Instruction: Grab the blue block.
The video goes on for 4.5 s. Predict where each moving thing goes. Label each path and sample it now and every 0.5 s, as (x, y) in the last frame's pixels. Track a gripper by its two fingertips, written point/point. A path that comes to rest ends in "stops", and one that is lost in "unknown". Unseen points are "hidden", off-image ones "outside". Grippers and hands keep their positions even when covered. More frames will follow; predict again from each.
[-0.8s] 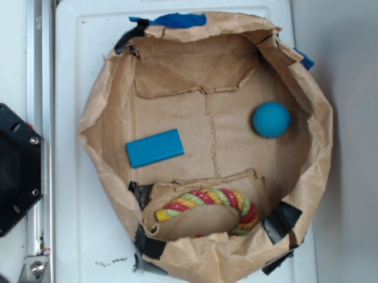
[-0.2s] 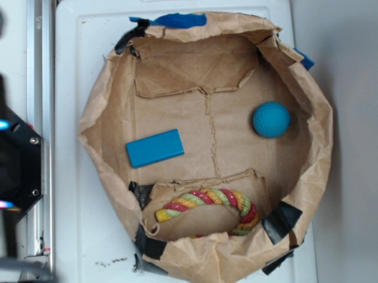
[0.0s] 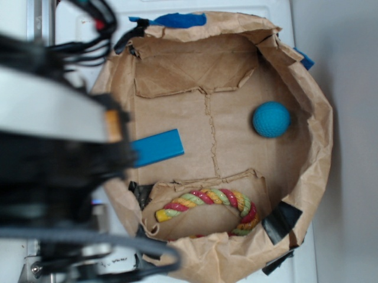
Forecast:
robot's right gripper: (96, 124)/(106, 217) (154, 124)/(170, 205) (147, 122)/(163, 193) (148, 122)/(163, 193) (160, 120)/(178, 181) (142, 135)/(157, 189) (136, 137)/(151, 187) (159, 133)/(176, 181) (166, 140)/(178, 175) (167, 138)/(180, 172)

